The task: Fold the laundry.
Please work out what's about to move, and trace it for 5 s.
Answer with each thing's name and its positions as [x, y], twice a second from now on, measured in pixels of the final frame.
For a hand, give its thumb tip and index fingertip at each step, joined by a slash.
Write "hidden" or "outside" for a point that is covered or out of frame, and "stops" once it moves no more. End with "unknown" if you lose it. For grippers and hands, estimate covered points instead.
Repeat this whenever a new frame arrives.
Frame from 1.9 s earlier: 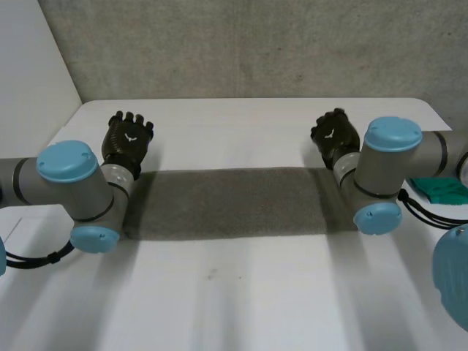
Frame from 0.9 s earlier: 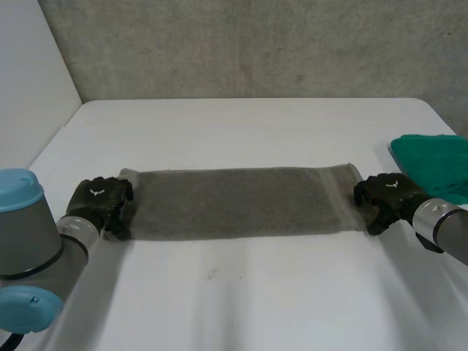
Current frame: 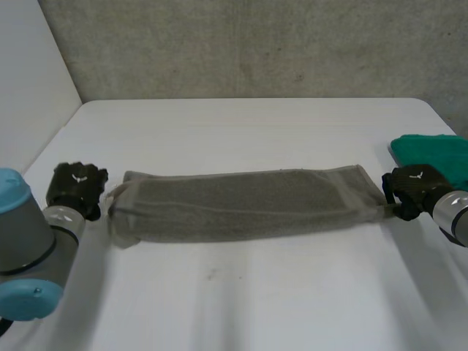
grey towel: [247, 205] [249, 206] [249, 206] [249, 205] [254, 210] [284, 215] [278, 219] [274, 219] [273, 219] [251, 220] [230, 222]
left black robot hand: [95, 217]/[103, 183] [112, 245]/[117, 213] [122, 246]/[124, 219] [117, 233]/[118, 215] [103, 243]/[118, 203] [97, 234]/[113, 184] [89, 229]/[101, 175] [93, 233]/[104, 177] [100, 238]/[112, 181] [99, 241]/[111, 183] [98, 238]/[111, 176]
right black robot hand: [397, 213]/[390, 203] [396, 215]/[390, 204] [396, 217]/[389, 207] [396, 218]/[389, 208] [411, 218]/[403, 207] [457, 195]/[449, 179] [239, 241]/[200, 214] [249, 228]/[217, 205] [334, 195]/[318, 181] [274, 183]/[262, 168] [191, 227]/[165, 185]

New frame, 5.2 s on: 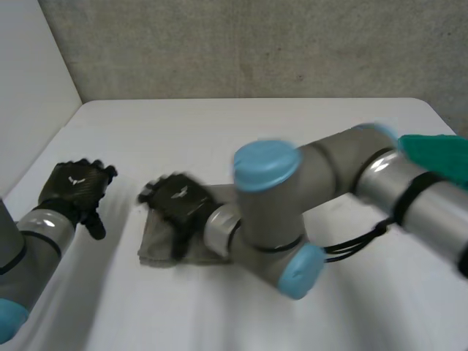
grey towel: [225, 223] [227, 222] [227, 221] [233, 224] [233, 224] [268, 235] [253, 241] [254, 243] [250, 244] [246, 246] [244, 245]
left black robot hand: [99, 235]/[113, 172] [176, 235]/[187, 180] [164, 224]/[177, 162] [151, 223]/[164, 159] [147, 226]/[160, 160] [148, 221]/[160, 153] [166, 211]/[175, 140] [222, 240]/[238, 168] [226, 220]/[251, 145] [230, 200]/[265, 121] [231, 197]/[268, 118]
right black robot hand: [178, 255]/[143, 198] [298, 250]/[280, 208] [309, 249]/[299, 227] [339, 225]/[321, 184] [306, 258]/[295, 232] [331, 252]/[319, 226] [244, 280]/[209, 235] [289, 247]/[264, 184] [289, 267]/[262, 204] [289, 286]/[261, 223] [274, 291]/[244, 241]

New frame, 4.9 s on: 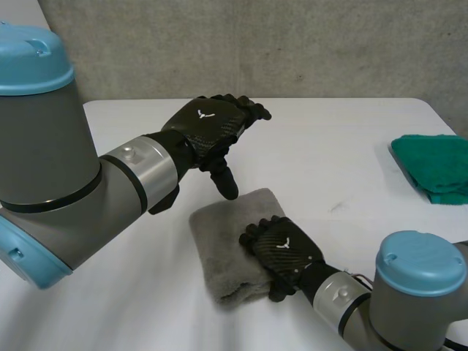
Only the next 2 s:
grey towel: [244, 246] [244, 239] [291, 192] [375, 136] [430, 94]
left black robot hand: [232, 196]/[268, 117] [230, 200]/[266, 122] [229, 201]/[265, 123] [227, 205]/[263, 127] [227, 206]/[263, 129]
right black robot hand: [275, 296]/[244, 242] [268, 273]/[245, 235] [306, 213]/[291, 185] [392, 143]/[382, 118] [449, 99]/[440, 72]

